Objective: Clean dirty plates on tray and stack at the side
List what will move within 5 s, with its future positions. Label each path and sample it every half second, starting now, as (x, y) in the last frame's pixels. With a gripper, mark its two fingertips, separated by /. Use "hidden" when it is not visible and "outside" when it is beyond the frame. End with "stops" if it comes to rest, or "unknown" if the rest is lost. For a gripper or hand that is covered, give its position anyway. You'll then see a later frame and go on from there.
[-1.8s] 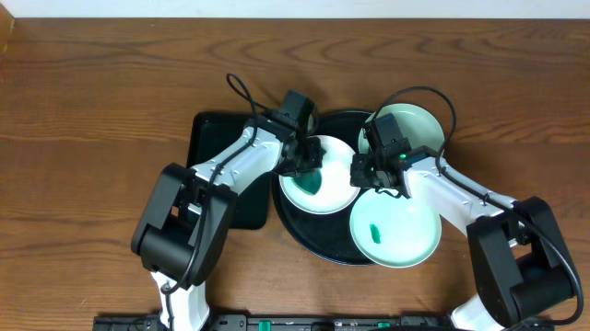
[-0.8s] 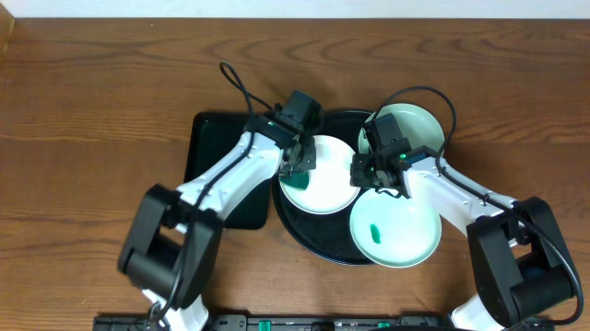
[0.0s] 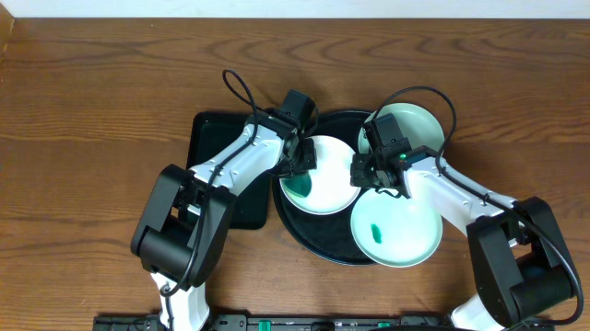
green sponge: (301, 176) (324, 183) (310, 166) (299, 175) (309, 181) (323, 177) (315, 175) (303, 172) (310, 177) (322, 181) (308, 166)
robot's left gripper: (303, 171)/(305, 171) (325, 182)/(327, 181) (305, 153)/(308, 153) (293, 167)/(295, 167) (307, 174)/(309, 174) (326, 179)/(328, 179) (309, 152)/(311, 152) (296, 161)/(298, 161) (307, 169)/(309, 168) (328, 183)/(330, 183) (313, 149)/(315, 148)

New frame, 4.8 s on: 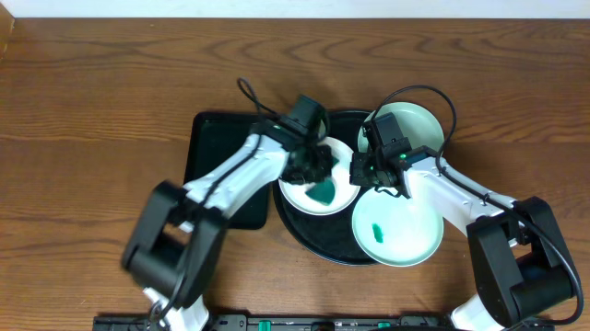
green sponge: (324, 178) (284, 148) (234, 179) (228, 194) stops
robot's left gripper: (323, 173)/(325, 173) (279, 146)/(281, 145) (225, 169)/(228, 169) (223, 184)/(226, 184) (224, 190)/(227, 190) (224, 190)/(228, 189) (218, 191)/(234, 189) (224, 179)/(226, 179) (241, 169)/(243, 169) (251, 178)/(253, 178) (266, 178)/(268, 177)

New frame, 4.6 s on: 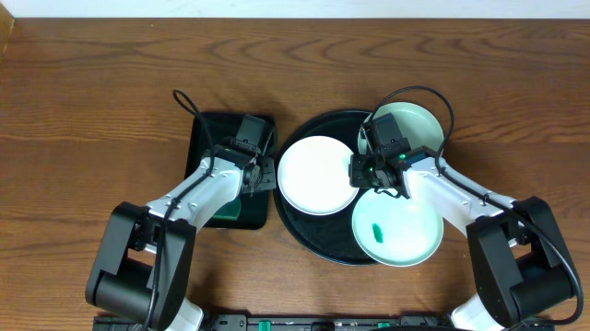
white plate: (318, 176) (318, 176) (318, 176) (318, 176) (318, 176) (318, 176) (318, 176) (317, 175) (319, 174) (316, 168) (311, 159)
robot's left gripper: (255, 179)/(257, 179) (268, 178)/(270, 178) (266, 174)/(267, 174) (195, 149)/(201, 146) (157, 167)/(174, 154) (151, 178)/(182, 155) stops
robot's right gripper: (350, 173)/(363, 174) (350, 173)/(363, 174) (349, 173)/(365, 174) (352, 172)/(363, 173) (355, 173)/(358, 173) (356, 173)/(357, 173) (356, 173)/(356, 173) (357, 174)/(357, 174) (358, 171)/(358, 171) (362, 172)/(362, 172) (353, 165)/(353, 165)

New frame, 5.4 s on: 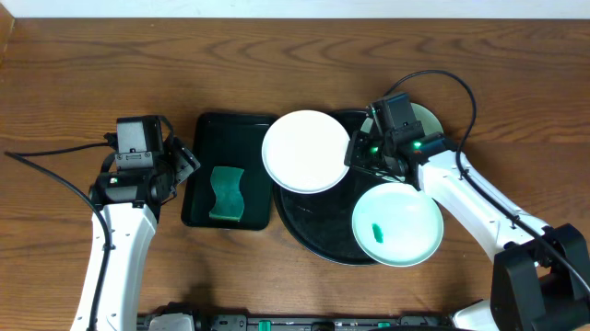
white plate: (306, 152) (279, 130) (251, 109) (235, 109) (226, 108) (218, 94) (220, 92) (224, 94) (228, 95) (247, 113) (255, 121)
robot's right gripper: (348, 154)/(348, 154) (336, 121)/(336, 121) (293, 111)/(293, 111) (275, 106)/(275, 106) (269, 95)/(269, 95) (249, 84)/(249, 84) (239, 87)/(239, 87) (242, 87)/(242, 87) (245, 87)/(245, 87) (257, 99)/(257, 99) (263, 107)/(263, 107)

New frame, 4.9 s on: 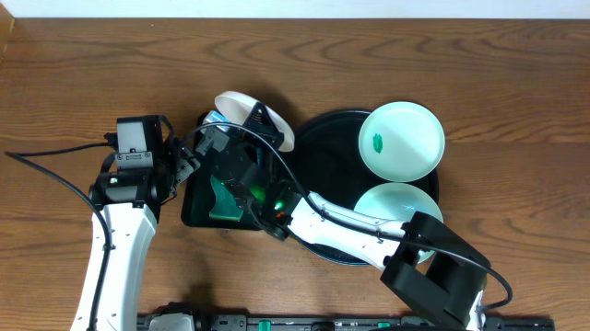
white plate: (254, 121) (259, 118) (248, 120) (318, 97) (410, 98) (486, 132) (501, 158) (481, 161) (477, 159) stops
robot's right gripper: (262, 106)/(262, 106) (275, 100)/(275, 100) (282, 101)/(282, 101) (345, 92)/(345, 92) (451, 111)/(451, 111) (530, 163)/(530, 163) (543, 187)/(543, 187) (509, 188)/(509, 188) (491, 174)/(503, 190) (480, 164)/(515, 197) (449, 204)/(461, 211)

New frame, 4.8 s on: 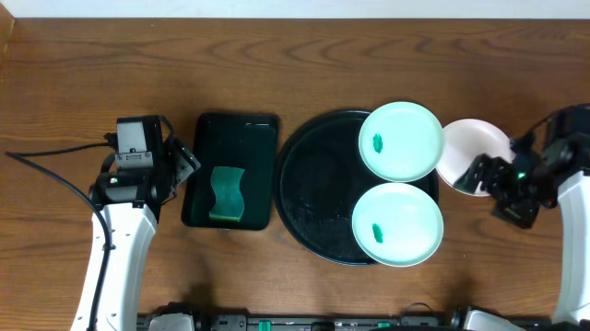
mint plate with green smear: (397, 224) (397, 224) (395, 221) (381, 212) (345, 193) (334, 185) (332, 187) stops
mint plate with green smear: (401, 142) (401, 142) (399, 139) (392, 134) stops
robot's right gripper: (456, 187)/(488, 210) (437, 221)/(455, 230) (435, 234)/(444, 239) (417, 226)/(417, 226) (379, 209)/(379, 209) (370, 200)/(370, 200) (364, 206)/(364, 206) (357, 202)/(372, 212) (373, 204)/(391, 207) (380, 181)/(391, 182) (377, 179)/(386, 180)

